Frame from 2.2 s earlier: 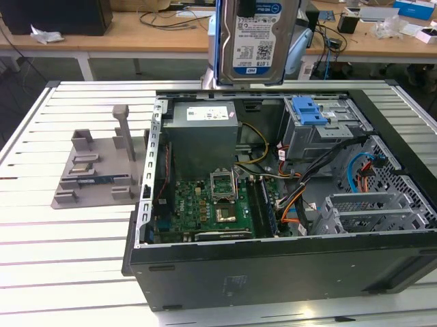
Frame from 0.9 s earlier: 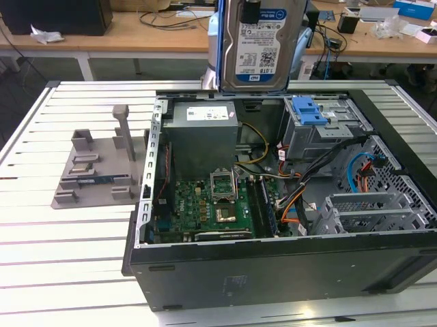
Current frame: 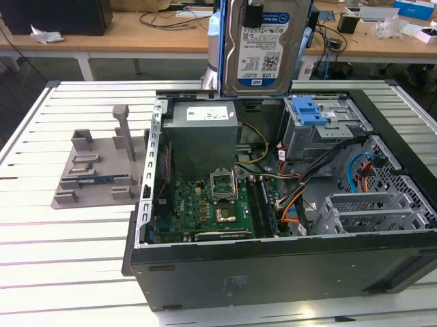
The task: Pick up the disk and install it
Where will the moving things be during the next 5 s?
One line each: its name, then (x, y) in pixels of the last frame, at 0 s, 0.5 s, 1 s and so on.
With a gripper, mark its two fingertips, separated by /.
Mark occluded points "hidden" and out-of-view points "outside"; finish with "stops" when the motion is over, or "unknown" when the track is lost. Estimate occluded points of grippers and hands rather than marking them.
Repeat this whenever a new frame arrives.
hard disk in blue caddy: (262, 40) (265, 43) (268, 47) (270, 50) (275, 56) (280, 61) (286, 66) (291, 72) (300, 78) (310, 83) (320, 89)
black two-finger gripper: (252, 26)/(251, 19) (254, 30)/(253, 22) (257, 33)/(255, 26) (259, 37)/(257, 29) (264, 43)/(262, 35) (269, 49)/(267, 41) (273, 56)/(271, 47) (278, 62)/(276, 53) (289, 69)/(286, 60) (300, 75)/(297, 66) (312, 82)/(308, 72)

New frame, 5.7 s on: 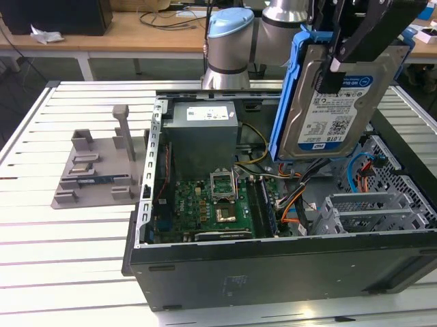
hard disk in blue caddy: (335, 97) (335, 98) (335, 98) (337, 100) (342, 105) (347, 107) (352, 108) (357, 109) (361, 109) (364, 110) (368, 111)
black two-finger gripper: (328, 91)/(324, 81) (328, 92)/(324, 82) (328, 92)/(324, 82) (330, 94)/(326, 84) (334, 100)/(330, 90) (340, 102)/(336, 92) (346, 103)/(341, 93) (351, 104)/(346, 94) (355, 105)/(350, 95) (358, 106)/(353, 95) (361, 106)/(356, 96)

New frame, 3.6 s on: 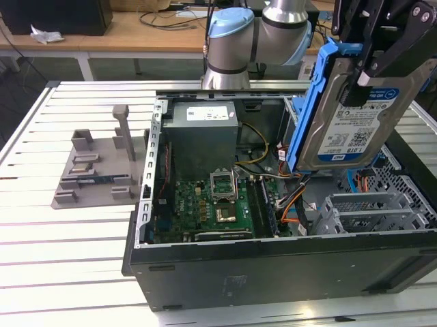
hard disk in blue caddy: (358, 109) (362, 110) (365, 110) (368, 111) (372, 111) (376, 113) (382, 115) (392, 119) (401, 120) (408, 122) (414, 124)
black two-finger gripper: (352, 104)/(348, 94) (356, 105)/(351, 95) (359, 106)/(354, 96) (362, 107)/(357, 96) (365, 107)/(360, 97) (370, 109)/(364, 99) (376, 112)/(370, 101) (386, 114)/(380, 104) (396, 117)/(390, 107) (404, 119)/(398, 108) (412, 120)/(405, 110)

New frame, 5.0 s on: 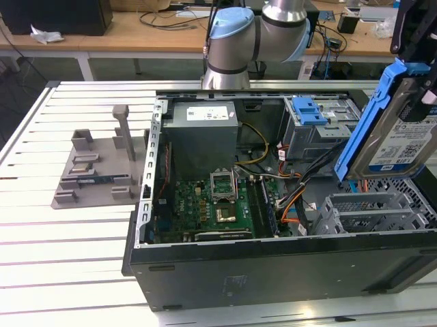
hard disk in blue caddy: (414, 124) (414, 132) (413, 140) (413, 148) (411, 154) (408, 155) (408, 155) (408, 155) (406, 159) (404, 161) (402, 162)
black two-finger gripper: (412, 120)/(405, 110) (412, 129)/(405, 119) (412, 138)/(406, 127) (413, 147)/(407, 136) (412, 152)/(406, 142) (409, 154)/(403, 143) (408, 154)/(402, 144) (408, 154)/(402, 144) (406, 157)/(400, 147) (404, 159)/(397, 149) (402, 161)/(396, 150)

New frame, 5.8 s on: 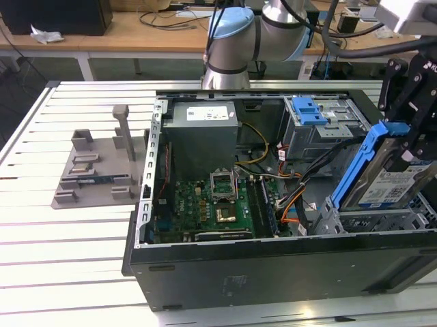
hard disk in blue caddy: (395, 172) (392, 178) (388, 183) (385, 186) (385, 187) (377, 197) (368, 210) (359, 222) (356, 227) stops
black two-finger gripper: (395, 170)/(389, 160) (390, 176)/(385, 166) (386, 181)/(381, 171) (384, 184)/(379, 174) (383, 186)/(378, 176) (382, 184)/(376, 174) (380, 182)/(374, 172) (378, 180)/(372, 170) (382, 178)/(375, 168) (389, 176)/(382, 166) (392, 177)/(385, 168)

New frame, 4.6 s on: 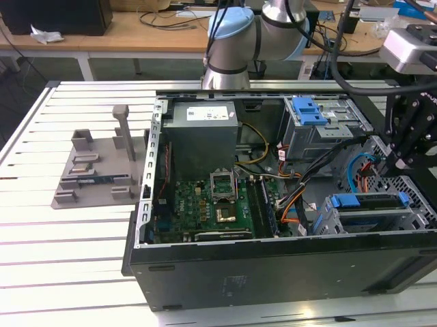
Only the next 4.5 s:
black two-finger gripper: (390, 176)/(383, 166) (393, 178)/(386, 168) (394, 178)/(387, 169) (394, 178)/(387, 169) (398, 182)/(389, 170) (396, 178)/(388, 166) (386, 164)/(380, 157) (384, 163)/(379, 157) (384, 166)/(380, 160) (384, 168)/(380, 162)

